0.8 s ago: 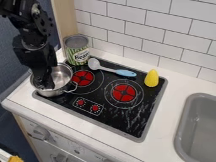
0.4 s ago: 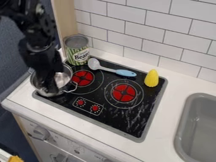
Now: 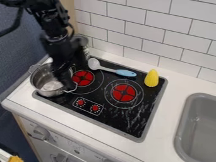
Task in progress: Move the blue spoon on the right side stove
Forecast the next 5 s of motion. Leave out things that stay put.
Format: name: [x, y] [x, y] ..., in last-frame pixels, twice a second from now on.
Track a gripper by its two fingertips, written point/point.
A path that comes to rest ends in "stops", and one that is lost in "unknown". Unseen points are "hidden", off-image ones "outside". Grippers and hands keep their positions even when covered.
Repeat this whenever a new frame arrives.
spoon with blue handle: [112, 69] [112, 69] [112, 69] [112, 69] [112, 69] [111, 70] [112, 68] [124, 63] [169, 71] [201, 88] [194, 91]
black robot gripper: [71, 89]/[82, 67] [89, 79]/[107, 67] [109, 80]/[125, 68] [121, 83]/[135, 72] [125, 83]/[134, 73] [125, 82]/[132, 74] [125, 80]/[132, 73] [136, 75]/[145, 68] [183, 87]/[194, 79] [211, 106]/[212, 98] [207, 109]/[214, 101]

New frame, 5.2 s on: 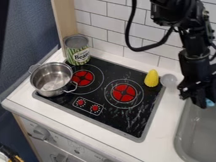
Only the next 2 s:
spoon with blue handle: [187, 91] [168, 87] [149, 80] [139, 78] [135, 80]
yellow toy corn: [152, 78] [138, 73] [124, 66] [118, 61] [117, 56]
black robot gripper: [203, 108]/[214, 101] [182, 103]/[191, 96] [163, 95]/[171, 87] [153, 93]/[161, 84] [149, 95]/[159, 86]

